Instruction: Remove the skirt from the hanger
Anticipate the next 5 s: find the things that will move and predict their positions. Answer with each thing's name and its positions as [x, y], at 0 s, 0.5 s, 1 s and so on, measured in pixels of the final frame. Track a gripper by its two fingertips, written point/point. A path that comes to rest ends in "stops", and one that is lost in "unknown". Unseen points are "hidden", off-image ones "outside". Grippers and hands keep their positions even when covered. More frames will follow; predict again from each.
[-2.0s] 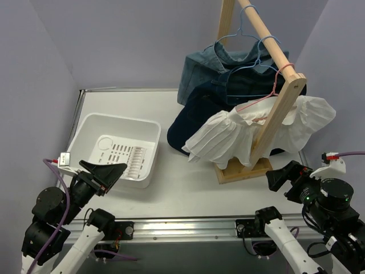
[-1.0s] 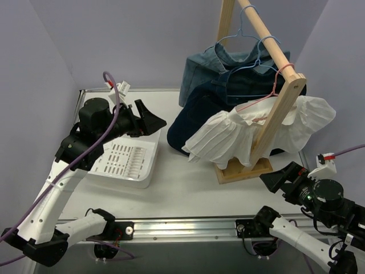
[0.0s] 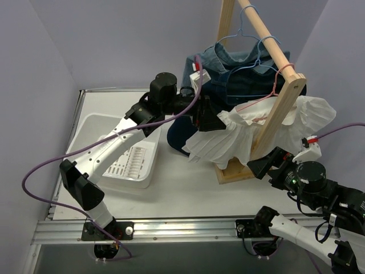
white pleated skirt: [255, 129] [253, 124] [251, 121] [251, 119] [251, 117] [226, 127] [192, 159] [176, 177] [177, 178] [177, 179] [181, 178]
pink wire hanger: [274, 103] [270, 94] [266, 87] [265, 85] [264, 84] [239, 93] [213, 124] [202, 144] [204, 145] [205, 147] [211, 146]
dark navy denim skirt: [237, 112] [234, 113] [232, 114] [231, 115] [229, 117] [234, 118] [239, 112] stops
robot's left gripper: [220, 116]/[227, 127] [228, 124]/[231, 127] [228, 119]/[228, 119] [228, 116]/[228, 117] [221, 115]/[221, 116] [196, 126]/[196, 126] [170, 155]/[171, 155] [162, 169]/[162, 170] [163, 171]/[164, 171] [166, 171]/[166, 171] [161, 168]/[167, 175]
robot's right gripper: [248, 162]/[266, 170] [251, 162]/[268, 169] [253, 163]/[270, 170] [253, 162]/[270, 170] [254, 163]/[271, 171] [246, 161]/[265, 168] [218, 152]/[239, 153] [202, 136]/[222, 136] [195, 128]/[211, 128] [197, 133]/[200, 132] [206, 134]/[207, 134]

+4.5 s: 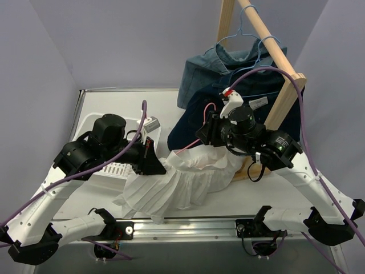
white pleated skirt: [177, 179] [181, 178] [185, 176] [186, 174] [173, 173] [169, 173] [172, 179] [178, 190] [185, 187] [183, 179] [178, 180]
pink wire hanger: [205, 147] [211, 146] [217, 145] [221, 144] [213, 145] [209, 145] [210, 143] [213, 140] [204, 140] [190, 136] [197, 123]
robot's left gripper: [166, 171]/[166, 171] [161, 168]/[168, 175] [158, 176]/[162, 180] [155, 178]/[155, 178] [135, 173]/[135, 173] [130, 173]/[130, 173] [125, 174]/[125, 174] [117, 182]/[117, 182] [135, 173]/[135, 173] [158, 173]/[158, 173] [159, 178]/[159, 178]
robot's right gripper: [196, 133]/[200, 132] [206, 134]/[207, 134] [218, 126]/[218, 126] [222, 126]/[222, 126] [213, 128]/[213, 128] [216, 124]/[217, 124] [216, 124]/[217, 124] [223, 120]/[223, 120] [214, 121]/[215, 121] [203, 116]/[203, 116] [216, 95]/[216, 95]

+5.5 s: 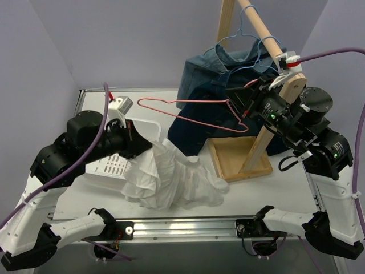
white pleated skirt: [169, 178] [134, 133] [101, 128] [109, 135] [130, 132] [122, 145] [120, 154] stops
pink wire hanger: [205, 110] [217, 113] [219, 114] [218, 115] [222, 119] [221, 123] [215, 131] [211, 145] [212, 153] [214, 157] [217, 159]
robot's left gripper: [151, 145]/[151, 145] [114, 85]/[114, 85] [74, 75]/[74, 75] [106, 90]/[106, 90] [113, 78]/[113, 78] [101, 116]/[101, 116] [109, 131]/[125, 123] [122, 108]/[137, 102] [159, 116]/[164, 127] [158, 140]/[160, 158] [162, 150]/[164, 167]
robot's right gripper: [226, 90]/[226, 90] [247, 93]/[247, 93] [245, 96]/[245, 96] [240, 95]/[240, 95] [245, 99]/[245, 99] [241, 104]/[241, 104] [232, 110]/[232, 110] [225, 123]/[225, 123] [226, 130]/[226, 130] [226, 133]/[226, 133] [227, 136]/[227, 136]

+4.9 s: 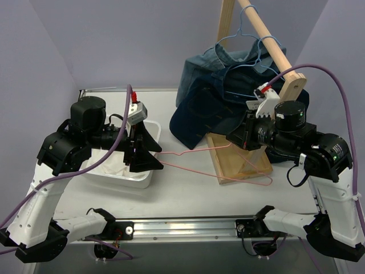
pink wire hanger: [217, 159] [218, 161] [215, 161] [214, 159] [210, 151] [212, 136] [228, 116] [201, 121] [211, 103] [234, 89] [251, 92]
robot's left gripper: [162, 150]/[164, 167] [161, 147]/[165, 164] [153, 139]/[161, 155] [158, 150]/[162, 165] [164, 159]/[164, 159] [163, 148]/[164, 148] [171, 125]/[171, 125] [154, 138]/[154, 139] [165, 118]/[165, 118] [181, 107]/[181, 107] [197, 106]/[197, 106]
robot's right gripper: [227, 136]/[227, 136] [226, 137]/[226, 137] [222, 138]/[222, 138] [222, 136]/[222, 136] [224, 133]/[225, 133] [236, 132]/[247, 129] [265, 143]/[265, 143] [265, 144]/[265, 144] [260, 142]/[260, 142] stops

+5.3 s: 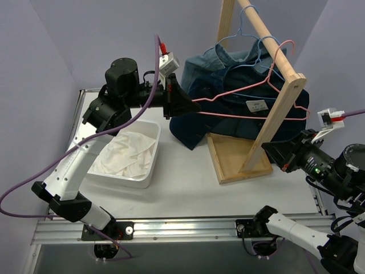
dark navy denim skirt: [239, 110] [239, 110] [239, 110] [238, 111] [239, 111] [241, 108] [235, 105] [232, 105] [226, 107] [217, 110] [198, 130]
light blue wire hanger: [257, 77] [257, 77] [257, 77] [257, 77] [257, 76] [259, 72] [258, 69] [254, 69] [245, 71] [232, 73] [212, 93]
robot's left gripper: [201, 108]/[201, 109] [201, 113]/[203, 119] [167, 77]/[178, 88] [184, 69]/[193, 74] [202, 76]/[210, 82] [210, 87]/[211, 88] [213, 87]/[213, 87] [207, 85]/[207, 85] [200, 84]/[200, 84] [185, 88]/[185, 88] [167, 116]/[167, 116]
robot's right gripper: [262, 143]/[262, 143] [261, 143]/[261, 143] [260, 142]/[260, 142] [260, 141]/[260, 141] [262, 142]/[262, 142] [262, 142]/[262, 142] [263, 143]/[263, 143] [264, 144]/[264, 144] [264, 144]/[264, 144] [261, 143]/[261, 143] [236, 130]/[239, 129]

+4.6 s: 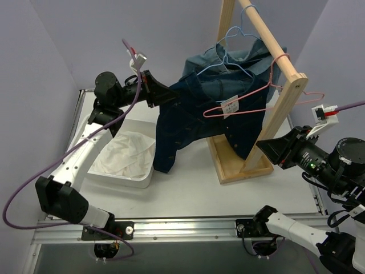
dark navy denim skirt: [210, 114] [193, 136] [185, 151] [181, 158] [180, 160] [180, 161] [183, 156] [185, 151] [176, 151] [161, 153] [158, 154]
light blue wire hanger: [226, 77] [206, 99] [193, 115] [187, 126] [187, 131] [189, 131] [197, 124] [202, 117] [198, 119] [192, 121] [188, 130]
robot's left gripper: [179, 93]/[180, 94] [164, 122]/[164, 122] [149, 141]/[149, 141] [147, 148]/[148, 148] [146, 151]/[146, 151] [146, 152]/[147, 153] [139, 153]/[147, 160] [145, 160]/[145, 160] [123, 158]/[123, 158] [103, 156]/[103, 156] [106, 135]/[106, 135]
robot's right gripper: [257, 141]/[259, 141] [225, 123]/[228, 122] [201, 115]/[206, 114] [181, 114]/[192, 111] [178, 111]/[188, 109] [181, 115]/[182, 114] [193, 103]/[194, 103] [201, 96]/[203, 96] [206, 95]/[208, 96] [205, 103]/[207, 103] [203, 107]/[205, 107]

